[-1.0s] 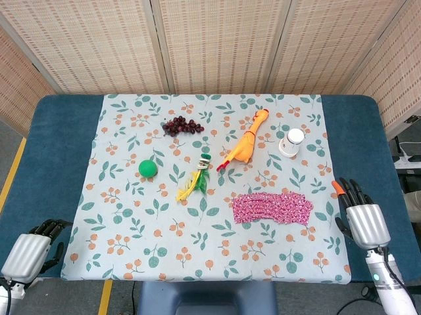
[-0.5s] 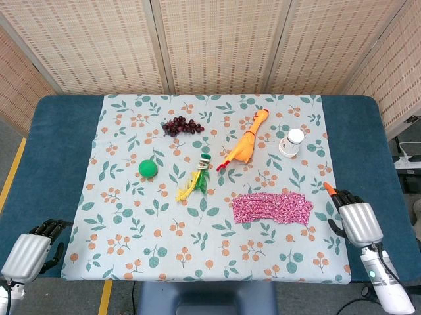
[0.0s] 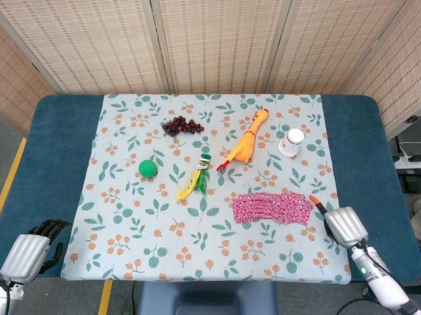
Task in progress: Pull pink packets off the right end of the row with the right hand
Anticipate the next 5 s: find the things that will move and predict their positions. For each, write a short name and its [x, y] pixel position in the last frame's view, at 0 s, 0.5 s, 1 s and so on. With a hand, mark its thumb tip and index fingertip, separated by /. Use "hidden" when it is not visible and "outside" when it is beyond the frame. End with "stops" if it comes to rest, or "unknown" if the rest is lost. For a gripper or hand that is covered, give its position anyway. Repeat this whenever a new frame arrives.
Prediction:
pink patterned packet: [302, 212] [302, 212] [302, 212] [305, 213] [313, 216] [321, 226] [330, 249] [332, 254] stops
pink patterned packet: [298, 207] [298, 207] [298, 207] [298, 207] [298, 207] [298, 207] [298, 207] [298, 207] [298, 206] [300, 202] [310, 197]
right robot hand: [325, 222]/[310, 196] [320, 225]/[306, 202] [316, 227]/[302, 205] [318, 227]/[305, 206] [326, 231]/[313, 210] [331, 237]/[320, 218] [330, 238]/[323, 227] [321, 229]/[311, 220] [313, 225]/[302, 213] [311, 221]/[301, 208] [320, 217]/[310, 203]

